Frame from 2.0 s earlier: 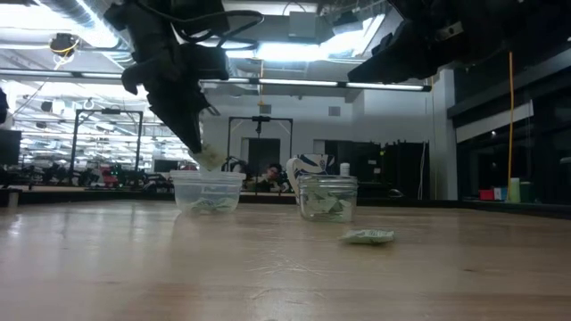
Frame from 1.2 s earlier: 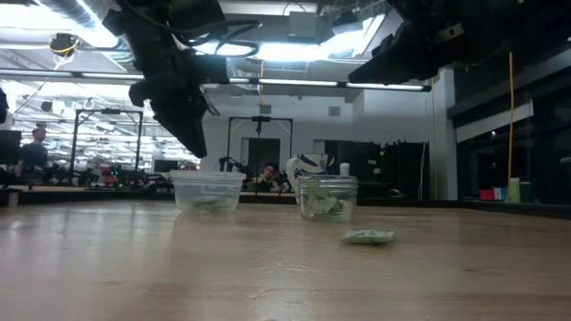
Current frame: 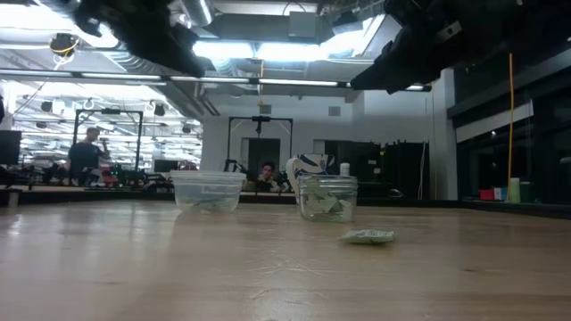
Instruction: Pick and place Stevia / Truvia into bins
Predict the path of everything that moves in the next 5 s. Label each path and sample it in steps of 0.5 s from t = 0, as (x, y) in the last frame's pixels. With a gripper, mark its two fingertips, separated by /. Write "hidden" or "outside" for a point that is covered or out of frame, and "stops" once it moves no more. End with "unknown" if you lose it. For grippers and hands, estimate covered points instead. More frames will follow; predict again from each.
pale green sweetener packet: (368, 236) (368, 236) (368, 236) (368, 236) (368, 236) (368, 236) (368, 236) (368, 230) (368, 228) (358, 173) (342, 94)
robot's left gripper: (201, 76)/(201, 76) (182, 65)/(181, 65) (180, 71)/(180, 70) (176, 63)/(176, 63) (177, 59)/(177, 59) (177, 61)/(176, 61) (174, 93)/(174, 93) (174, 100)/(174, 100) (174, 100)/(174, 100) (175, 94)/(172, 93) (199, 69)/(187, 59)
robot's right gripper: (353, 83)/(352, 84) (375, 78)/(375, 79) (392, 101)/(392, 101) (412, 83)/(412, 83) (413, 144)/(401, 145) (381, 220)/(377, 207) (365, 246)/(365, 229) (371, 271)/(371, 257) (370, 262)/(370, 262) (356, 169)/(356, 169) (350, 99)/(350, 99)

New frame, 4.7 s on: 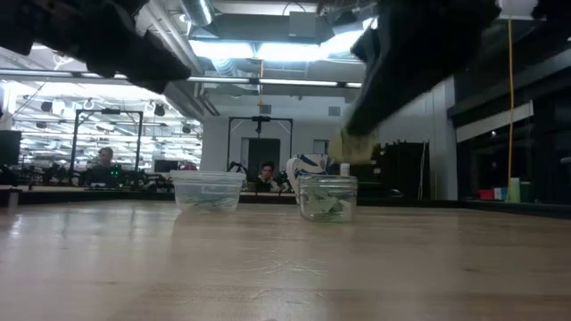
pale green sweetener packet: (353, 145) (335, 59) (323, 32) (313, 19) (308, 15) (301, 13) (303, 9) (306, 6) (307, 4) (281, 16) (243, 52)
robot's left gripper: (187, 74)/(180, 69) (207, 66)/(196, 56) (251, 65)/(241, 57) (287, 38)/(282, 30) (297, 22)/(295, 15) (296, 6)/outside (296, 15)/(292, 9) (296, 10)/(294, 5) (295, 12)/(295, 11) (282, 18)/(282, 18) (221, 69)/(221, 69)
robot's right gripper: (354, 136)/(354, 136) (342, 54)/(342, 54) (327, 16)/(327, 16) outside outside (315, 0)/(315, 0) outside outside outside outside (336, 17)/(331, 24)

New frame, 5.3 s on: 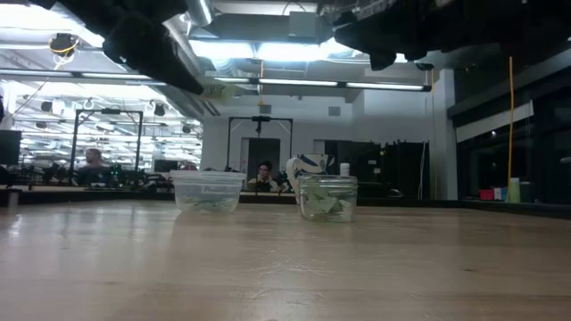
pale green sweetener packet: (217, 92) (212, 123) (211, 154) (209, 185) (209, 197) stops
robot's left gripper: (200, 92)/(200, 92) (199, 119)/(199, 120) (193, 168)/(193, 169) (204, 164)/(203, 166) (210, 140)/(210, 141) (191, 95)/(191, 95) (173, 88)/(173, 88) (162, 81)/(162, 81) (157, 87)/(157, 87) stops
robot's right gripper: (336, 33)/(336, 33) (339, 41)/(338, 41) (339, 41)/(338, 41) (340, 45)/(339, 45) (343, 46)/(343, 46) (357, 63)/(356, 63) (353, 69)/(353, 70) (354, 69)/(353, 70) (370, 73)/(370, 73) (413, 74)/(413, 75) (430, 75)/(430, 75)

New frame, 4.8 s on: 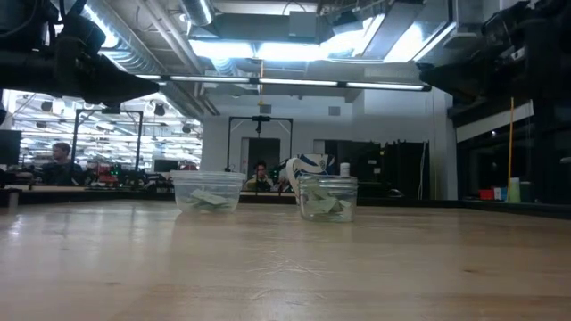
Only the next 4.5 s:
robot's right gripper: (420, 74)/(420, 74) (446, 71)/(445, 72) (452, 72)/(451, 72) (452, 72)/(451, 72) (460, 74)/(459, 74) (477, 60)/(476, 61) (475, 65)/(474, 65) stops

